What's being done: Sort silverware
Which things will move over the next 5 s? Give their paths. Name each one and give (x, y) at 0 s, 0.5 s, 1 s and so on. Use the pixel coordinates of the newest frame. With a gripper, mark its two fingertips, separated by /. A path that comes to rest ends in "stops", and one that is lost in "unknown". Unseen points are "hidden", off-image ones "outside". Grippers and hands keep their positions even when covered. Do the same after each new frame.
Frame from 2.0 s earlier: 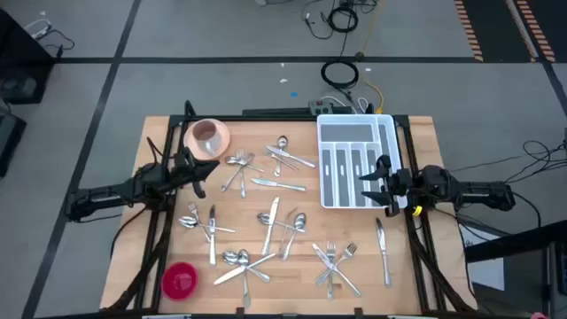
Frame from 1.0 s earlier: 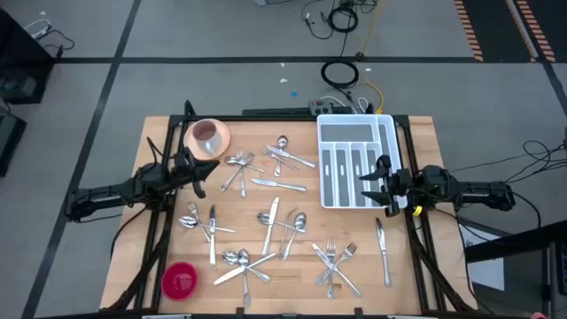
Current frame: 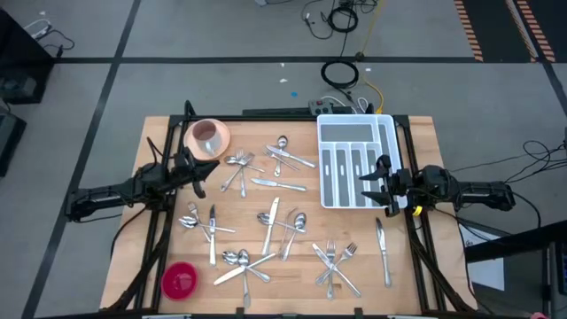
robot's left gripper: (220, 163)/(220, 163) (220, 163)/(220, 163) (217, 159)/(217, 159) (212, 155)/(212, 155) (209, 149)/(209, 149) (184, 135)/(184, 136) (177, 118)/(177, 119) (208, 122)/(208, 122) stops
robot's right gripper: (361, 192)/(359, 179) (363, 188)/(360, 176) (371, 169)/(370, 158) (385, 160)/(381, 150) (398, 147)/(394, 138) (396, 137)/(396, 126) (368, 168)/(371, 155) (385, 222)/(396, 215) (377, 254)/(390, 252) (379, 258)/(392, 256) (377, 260)/(389, 259)

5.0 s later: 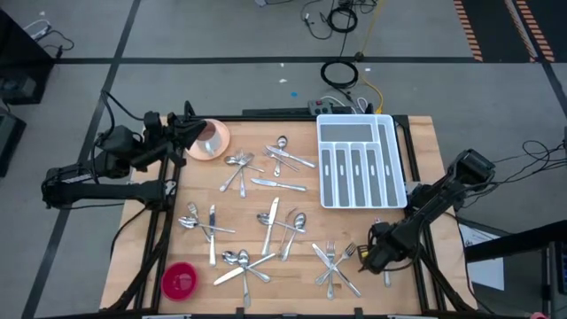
silver table knife: (383, 252) (380, 253) (374, 254) (366, 243) (360, 214) (346, 175) (341, 168) (342, 175) (345, 183) stops
robot's right gripper: (377, 260)/(389, 259) (379, 260)/(381, 260) (375, 257)/(375, 257) (370, 260)/(370, 260) (359, 214)/(359, 214) (346, 166)/(346, 166) (341, 180)/(341, 180) (343, 184)/(343, 184) (345, 188)/(345, 188) (344, 187)/(348, 187) (336, 181)/(341, 180)

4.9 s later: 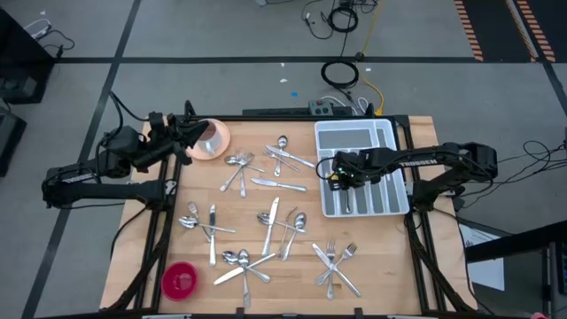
robot's right gripper: (340, 185)/(344, 184) (318, 174)/(321, 170) (294, 151)/(297, 145) (274, 163)/(278, 153) (276, 159)/(280, 150) (275, 163)/(279, 154) (277, 160)/(279, 156) (278, 159)/(278, 159) (275, 149)/(275, 149) (272, 161)/(275, 154) (275, 164)/(279, 156)

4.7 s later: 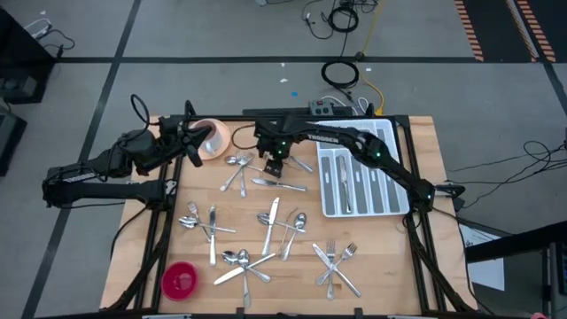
silver fork: (284, 160) (285, 161) (286, 161) (286, 161) (287, 161) (287, 161) (288, 163) (293, 156) (298, 149) (316, 164) (322, 175)
robot's left gripper: (212, 128)/(213, 129) (212, 129)/(213, 129) (212, 128)/(213, 129) (212, 128)/(213, 129) (212, 129)/(213, 129) (213, 130)/(213, 131) (213, 133)/(213, 133) (213, 132)/(213, 133) (213, 132)/(213, 133) (213, 134)/(213, 134) (213, 146)/(213, 147)
robot's right gripper: (272, 167)/(277, 158) (278, 163)/(280, 156) (280, 160)/(280, 160) (279, 159)/(279, 159) (282, 145)/(282, 145) (281, 164)/(284, 156) (280, 168)/(283, 161) (282, 165)/(282, 165) (307, 143)/(307, 143) (333, 158)/(333, 158) (339, 176)/(339, 176)

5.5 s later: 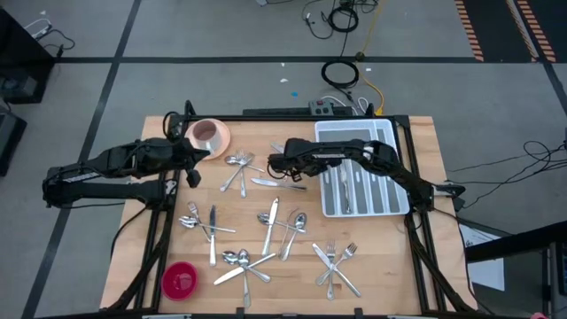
silver fork: (318, 174) (321, 179) (329, 186) (326, 189) (321, 189) (321, 189) (321, 189) (321, 189) (321, 189) (321, 187) (321, 182)
robot's right gripper: (323, 168)/(323, 168) (324, 175)/(324, 175) (332, 182)/(332, 182) (329, 183)/(334, 181) (313, 168)/(318, 165) (291, 187)/(291, 186) (301, 226)/(301, 226) (330, 229)/(330, 229) (351, 223)/(351, 223) (360, 215)/(360, 215) (357, 208)/(357, 208)

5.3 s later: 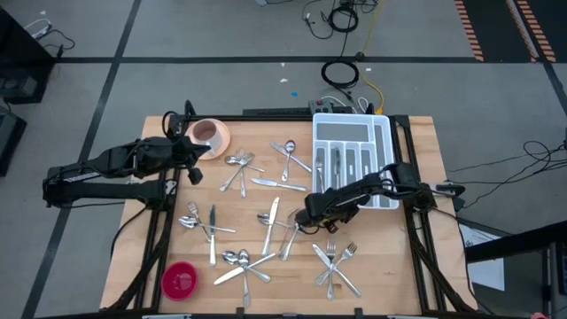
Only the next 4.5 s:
robot's left gripper: (211, 147)/(211, 148) (212, 147)/(212, 147) (212, 146)/(212, 147) (213, 146)/(213, 146) (217, 146)/(217, 147) (218, 147)/(218, 147) (218, 147)/(218, 147) (219, 138)/(219, 139) (206, 159)/(207, 159) (203, 162)/(203, 163)
robot's right gripper: (357, 208)/(357, 208) (354, 211)/(354, 211) (390, 222)/(390, 222) (392, 215)/(392, 215) (392, 203)/(392, 203) (395, 204)/(395, 204) (393, 205)/(393, 205) (331, 171)/(332, 171) (289, 218)/(292, 212) (279, 222)/(288, 219)

